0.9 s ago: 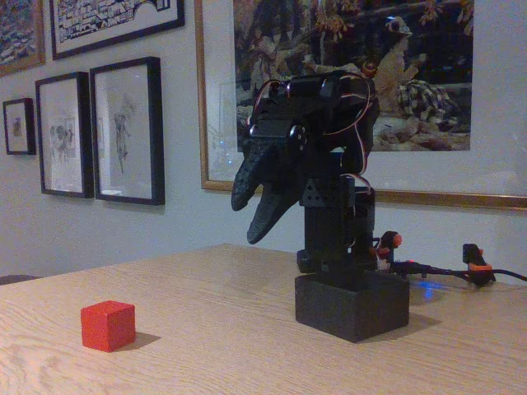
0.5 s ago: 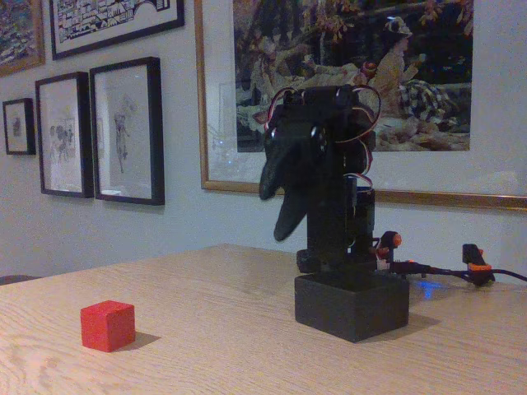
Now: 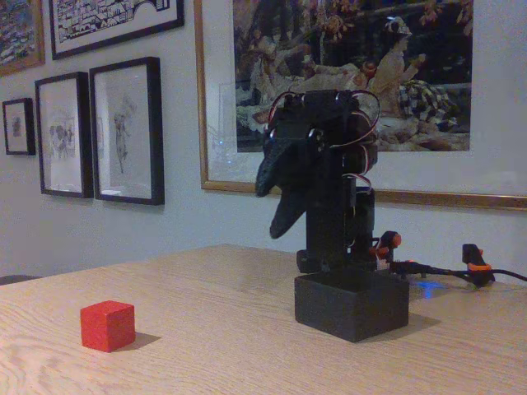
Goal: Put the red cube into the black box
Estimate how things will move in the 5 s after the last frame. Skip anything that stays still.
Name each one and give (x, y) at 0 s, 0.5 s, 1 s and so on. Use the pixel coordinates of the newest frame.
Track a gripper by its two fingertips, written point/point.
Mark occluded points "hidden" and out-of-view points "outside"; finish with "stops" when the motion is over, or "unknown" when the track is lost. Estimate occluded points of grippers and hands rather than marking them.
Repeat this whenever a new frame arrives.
red cube: (108, 326) (108, 326) (108, 326) (108, 326) (107, 327) (111, 322) (167, 233) (282, 196) (336, 206) (350, 229) (352, 255)
black robot gripper: (259, 196)/(274, 238) (186, 202)/(222, 234) (132, 254)/(175, 268) (89, 294)/(135, 300) (84, 321)/(128, 316) (91, 325)/(128, 315) (153, 236)/(177, 233) (283, 201)/(287, 199) (346, 211)/(333, 209) (361, 236)/(344, 231) (362, 263)/(347, 257)

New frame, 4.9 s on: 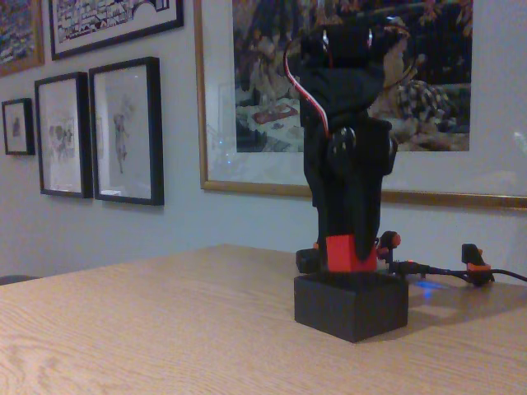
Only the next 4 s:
red cube: (352, 253) (352, 263) (351, 288) (351, 308) stops
black robot gripper: (362, 261)/(347, 255) (362, 271)/(348, 264) (315, 209)/(309, 219) (227, 137)/(242, 173) (211, 209)/(235, 237) (216, 228)/(239, 253) (218, 224)/(240, 250) stops

